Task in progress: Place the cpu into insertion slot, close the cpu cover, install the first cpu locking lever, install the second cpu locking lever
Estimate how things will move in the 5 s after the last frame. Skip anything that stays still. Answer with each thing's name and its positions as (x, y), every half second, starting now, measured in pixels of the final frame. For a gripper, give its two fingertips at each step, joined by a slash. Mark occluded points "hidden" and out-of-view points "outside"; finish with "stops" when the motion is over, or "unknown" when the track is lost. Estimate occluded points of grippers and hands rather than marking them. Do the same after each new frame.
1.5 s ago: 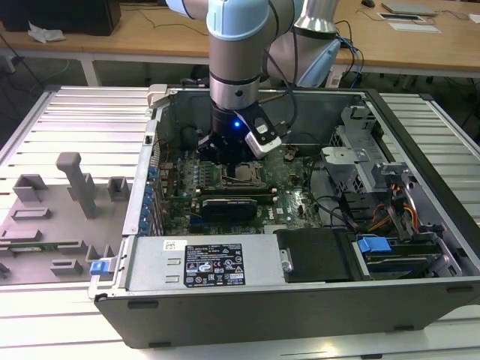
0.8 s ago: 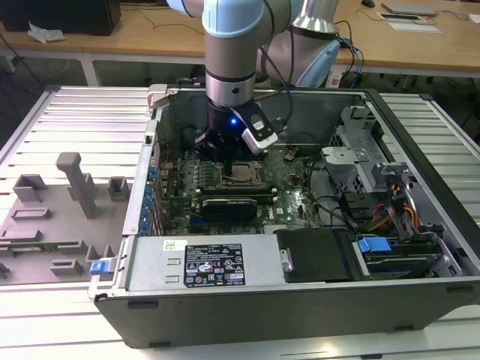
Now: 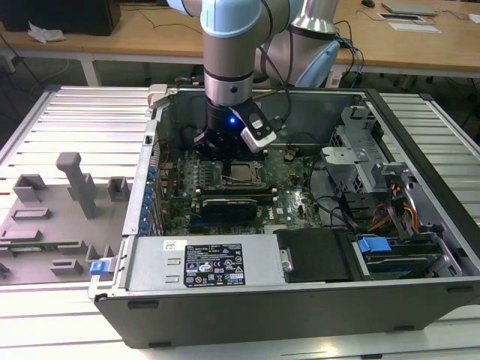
gripper: (227, 171)/(227, 171) (227, 171)/(227, 171) (227, 171)/(227, 171) (228, 171)/(228, 171) (229, 171)/(229, 171) (230, 167)/(229, 167) (230, 168)/(230, 168) (232, 171)/(231, 171) (238, 167)/(238, 167) (239, 161)/(238, 161) (239, 160)/(239, 160)

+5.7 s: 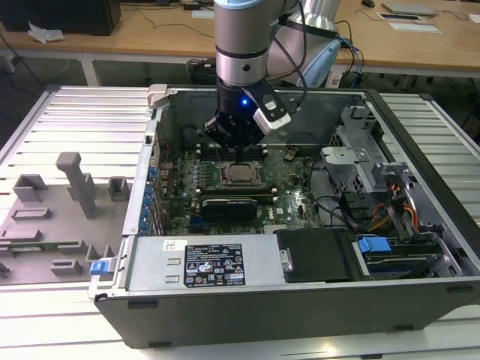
gripper: (239, 160)/(239, 160) (239, 160)/(239, 160) (239, 158)/(239, 158) (236, 157)/(236, 157) (228, 157)/(227, 157) (218, 157)/(217, 157) (209, 155)/(209, 155) (209, 150)/(208, 150) (208, 147)/(208, 147) (207, 140)/(206, 140) (206, 140)/(205, 140)

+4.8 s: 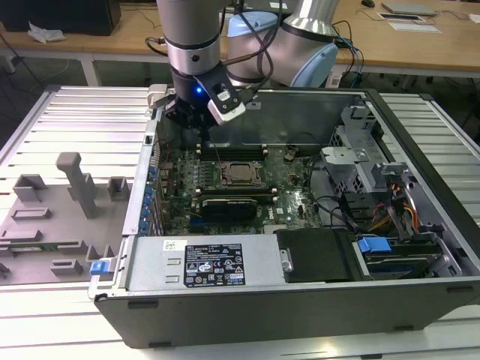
metal CPU locking lever: (217, 153) (217, 153) (225, 154) (236, 156) stops
gripper: (206, 138)/(205, 138) (207, 140)/(207, 140) (216, 140)/(216, 141) (227, 141)/(227, 141) (236, 142)/(236, 142) (238, 142)/(238, 142) (243, 143)/(243, 143) (244, 148)/(243, 148) stops

